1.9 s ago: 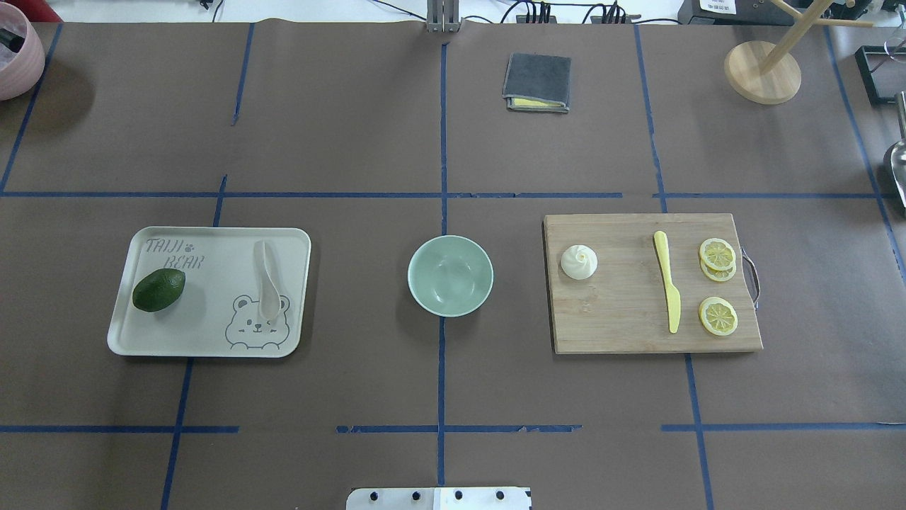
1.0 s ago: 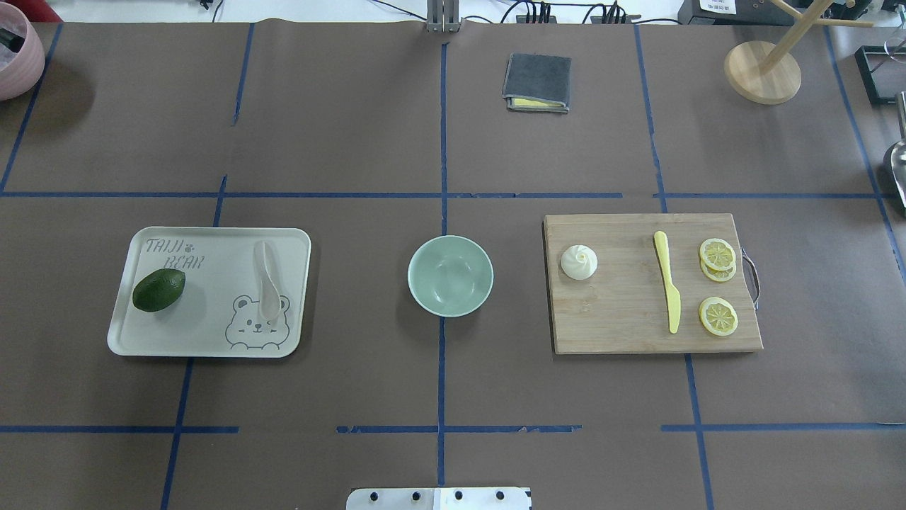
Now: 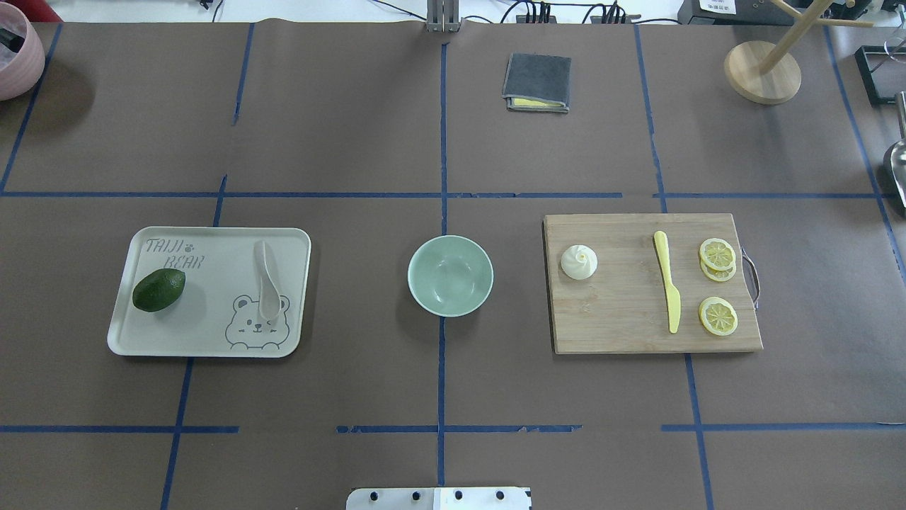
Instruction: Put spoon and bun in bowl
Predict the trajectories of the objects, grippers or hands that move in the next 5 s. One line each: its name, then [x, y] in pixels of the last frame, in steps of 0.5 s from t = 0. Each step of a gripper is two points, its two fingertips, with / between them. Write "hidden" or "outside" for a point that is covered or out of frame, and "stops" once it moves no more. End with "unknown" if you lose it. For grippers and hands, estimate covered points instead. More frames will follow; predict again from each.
white ceramic spoon: [268, 282] [268, 282] [268, 282] [268, 282] [268, 282] [268, 279] [269, 276] [300, 258] [376, 247] [435, 262] [437, 263]
robot's left gripper: outside [118, 123]/[172, 134] [185, 203]/[240, 202] [234, 246]/[268, 240] [247, 263]/[277, 258] [256, 265]/[273, 262] [263, 258]/[273, 256] [286, 239]/[295, 236] [367, 228]/[376, 223] [420, 253]/[430, 247] [400, 266]/[446, 245]

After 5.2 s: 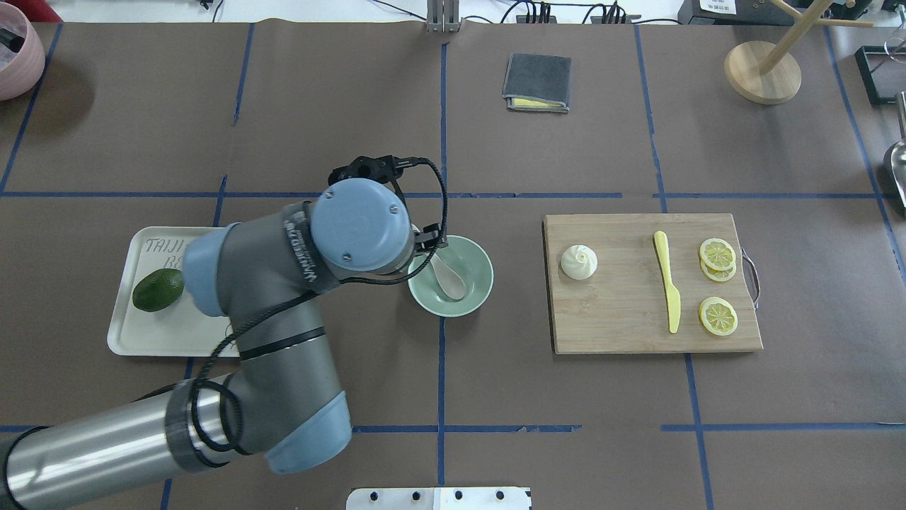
white round bun: [579, 262] [579, 262] [579, 262] [579, 262] [579, 262] [579, 262] [579, 262] [577, 262] [547, 266] [494, 273] [459, 278]
robot's left gripper: [365, 256]/[422, 243] [253, 186]/[314, 198] [59, 103]/[115, 139] outside outside stops
robot's right gripper: outside outside [877, 159]/outside [771, 166]/[818, 144] [653, 195]/[704, 178] [578, 247]/[629, 230] [569, 263]/[613, 247] [574, 267]/[594, 260] [552, 256]/[558, 255] [472, 252]/[477, 251] [453, 269]/[471, 265]

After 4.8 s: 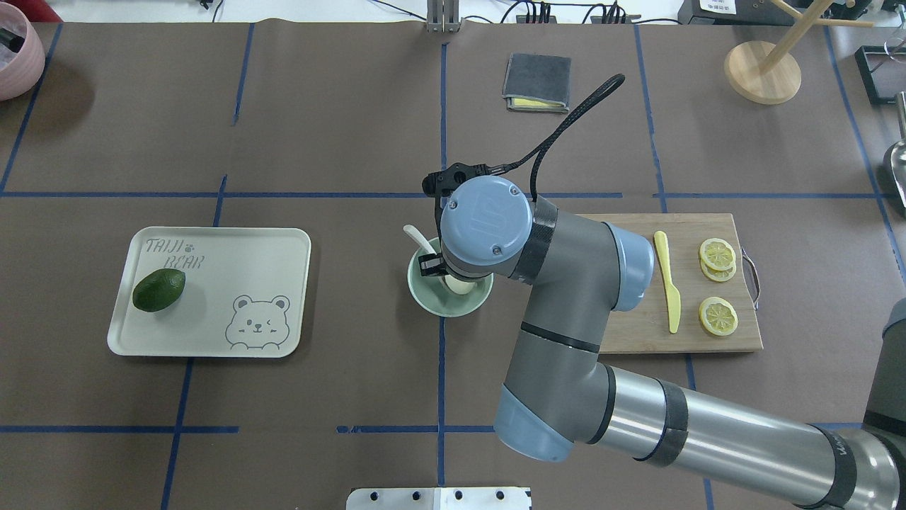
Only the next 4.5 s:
robot's right gripper: [458, 265]/[466, 264] [443, 260]/[489, 250] [529, 184]/[582, 167] [739, 130]/[786, 106] outside outside outside stops

